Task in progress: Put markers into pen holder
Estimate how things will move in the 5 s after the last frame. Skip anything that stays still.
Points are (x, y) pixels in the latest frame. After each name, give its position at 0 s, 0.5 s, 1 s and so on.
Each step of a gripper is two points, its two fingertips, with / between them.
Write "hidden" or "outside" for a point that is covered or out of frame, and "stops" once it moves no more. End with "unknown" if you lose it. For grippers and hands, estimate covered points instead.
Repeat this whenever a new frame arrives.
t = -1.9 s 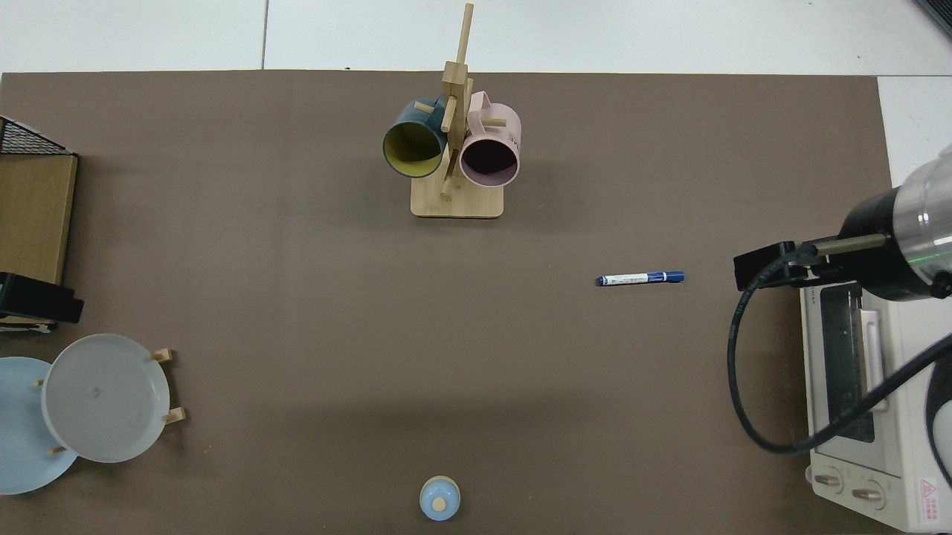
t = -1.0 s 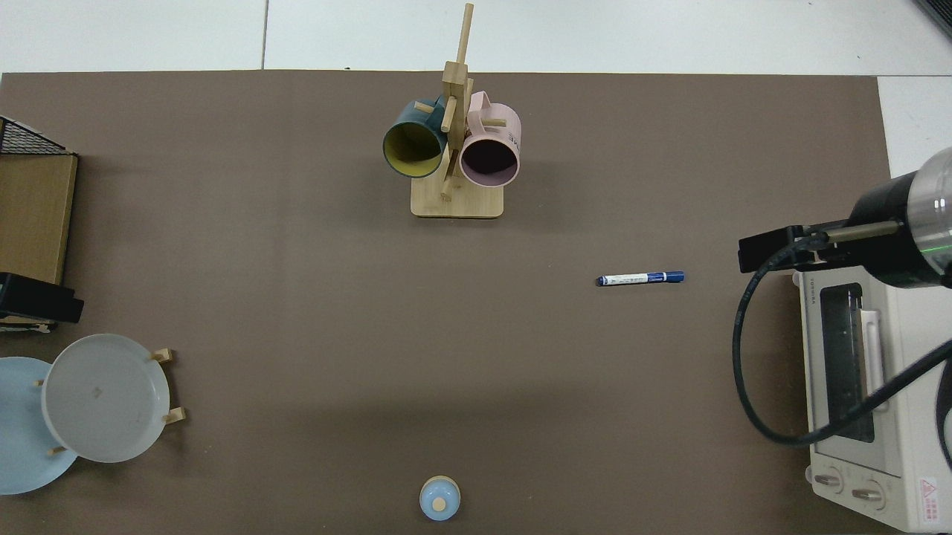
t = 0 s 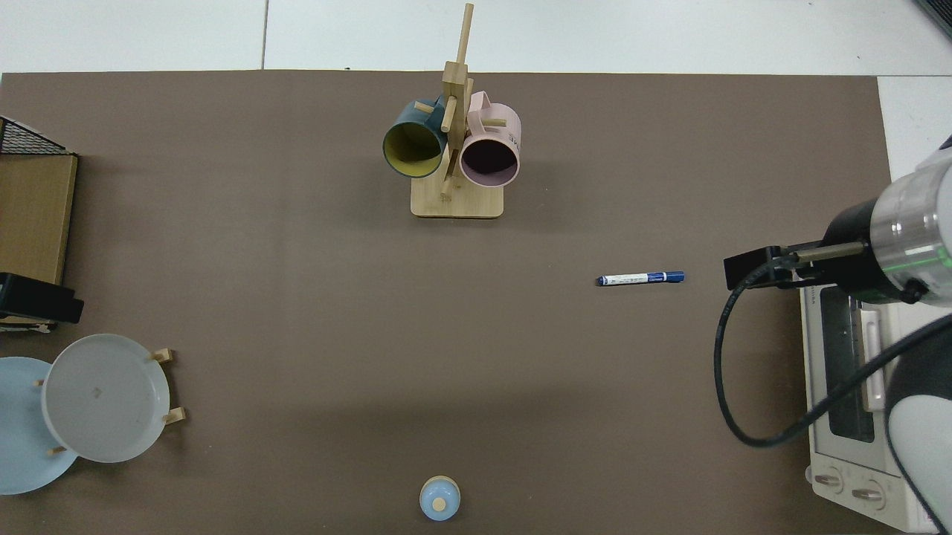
blue and white marker: (641, 278) (641, 278) (641, 278) (641, 278) (641, 278) (641, 278) (641, 278) (641, 278) (640, 273) (647, 270) (676, 273)
robot's left gripper: (73, 311)/outside (77, 311)/outside (75, 311)/outside (75, 312)/outside (56, 311)/outside (44, 312)/outside (45, 312)/outside (46, 319)/outside (46, 320)/outside (61, 320)/outside (88, 321)/outside
robot's right gripper: (822, 274)/(735, 281) (770, 273)/(697, 251) (712, 291)/(665, 244) (691, 298)/(667, 243) (678, 311)/(668, 256) (646, 306)/(639, 256) (647, 296)/(640, 247) (650, 288)/(645, 258) (647, 277)/(646, 268) (651, 274)/(649, 266) (688, 274)/(685, 263)

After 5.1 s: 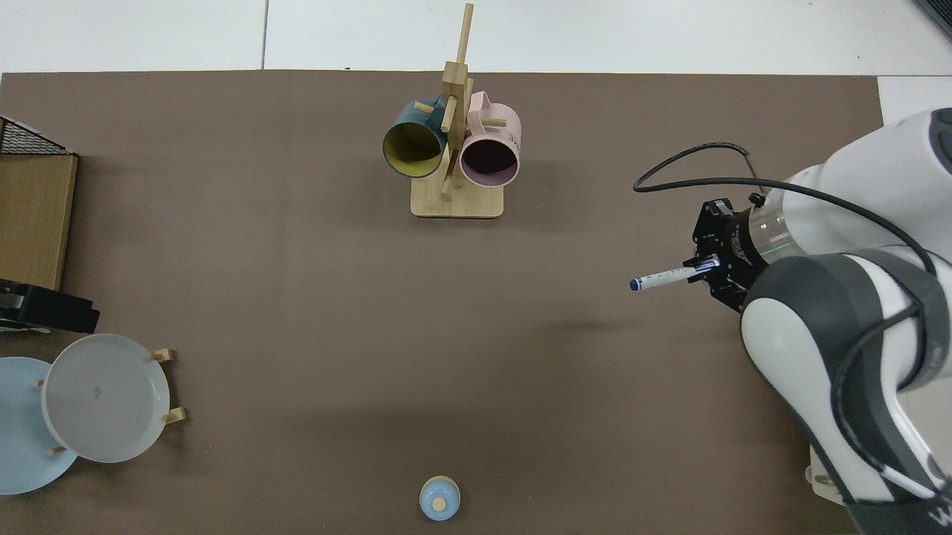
blue and white marker: (681, 273) (609, 331) (511, 357) (495, 349) hidden hidden hidden hidden (498, 355) (474, 341) (393, 301)
robot's left gripper: (89, 321)/outside (101, 323)/(10, 306) (230, 345)/(161, 298) (391, 384)/(352, 310) (478, 401)/(448, 326) (483, 406)/(459, 337) (483, 388)/(477, 369) (484, 385)/(479, 370) (475, 376)/(470, 361) (458, 366)/(452, 352) (375, 322)/(366, 309)
robot's right gripper: (694, 277)/(690, 266) (638, 332)/(634, 318) (528, 358)/(526, 343) (518, 357)/(517, 342) (506, 372)/(502, 357) (504, 380)/(499, 366) (507, 378)/(502, 363) (508, 377)/(503, 362) (585, 394)/(545, 328) (683, 364)/(606, 319) (782, 313)/(700, 293)

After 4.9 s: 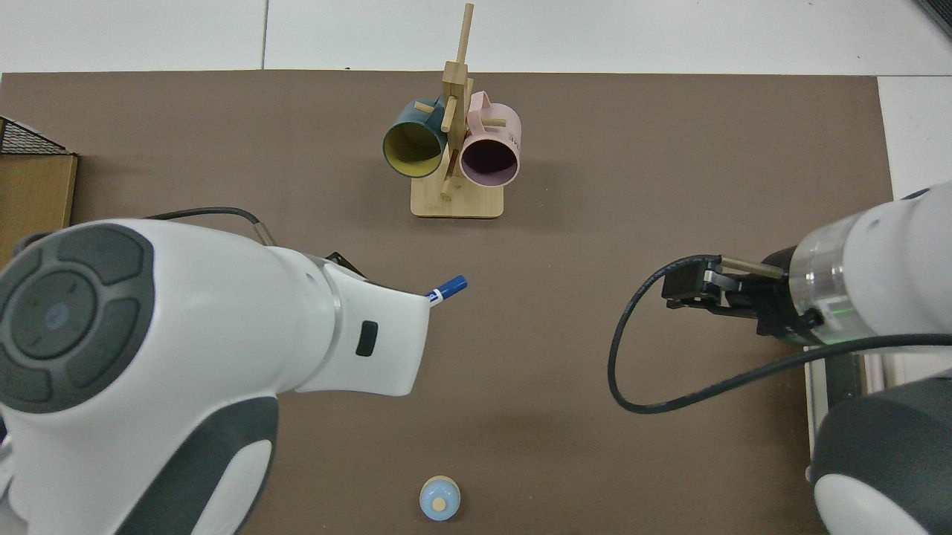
blue and white marker: (418, 305) (329, 292) (264, 282) (217, 267) hidden hidden hidden hidden hidden hidden hidden
robot's left gripper: (403, 331)/(396, 318) (311, 315)/(302, 303) (246, 306)/(237, 294) (195, 294)/(185, 282) (121, 297)/(110, 285) outside outside outside outside outside outside
robot's right gripper: (753, 327)/(671, 301) (801, 291)/(723, 278) (841, 252)/(758, 248) (845, 249)/(761, 246) (863, 279)/(777, 274) stops

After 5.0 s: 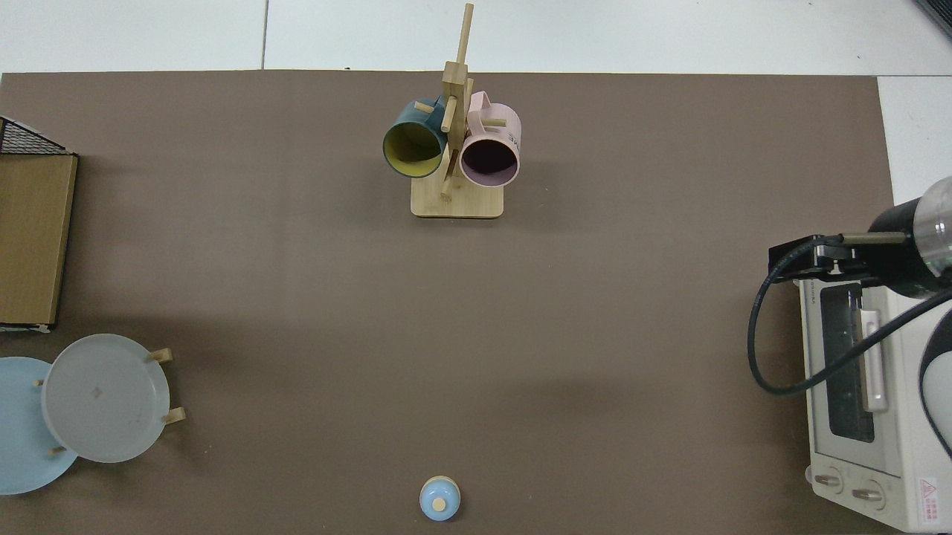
robot's left gripper: outside outside outside outside outside outside outside outside outside (11, 345)/outside (116, 324)/(30, 296)

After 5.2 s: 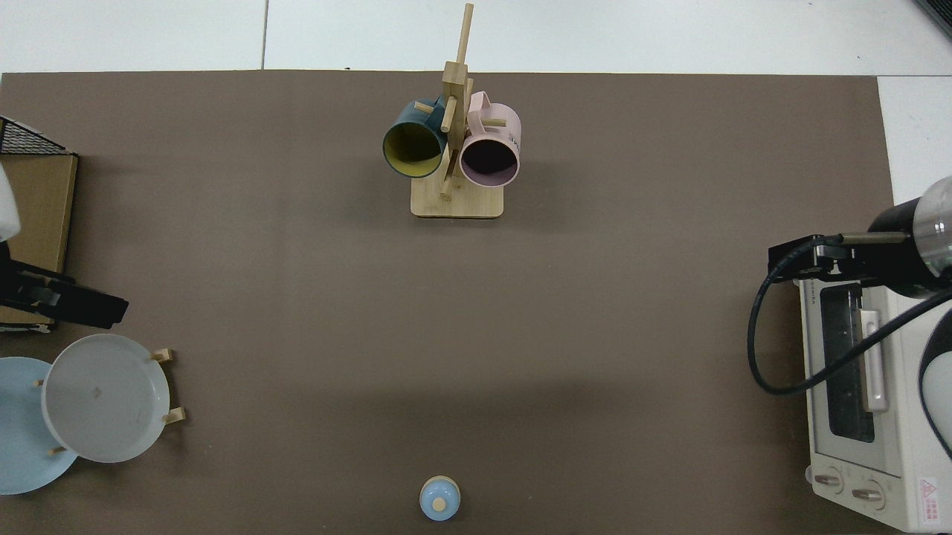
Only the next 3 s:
robot's left gripper: (118, 311)/(33, 282) (106, 284)/(18, 258) (83, 294)/outside (89, 305)/outside (80, 286)/outside (94, 272)/(4, 254) (98, 268)/(10, 252)

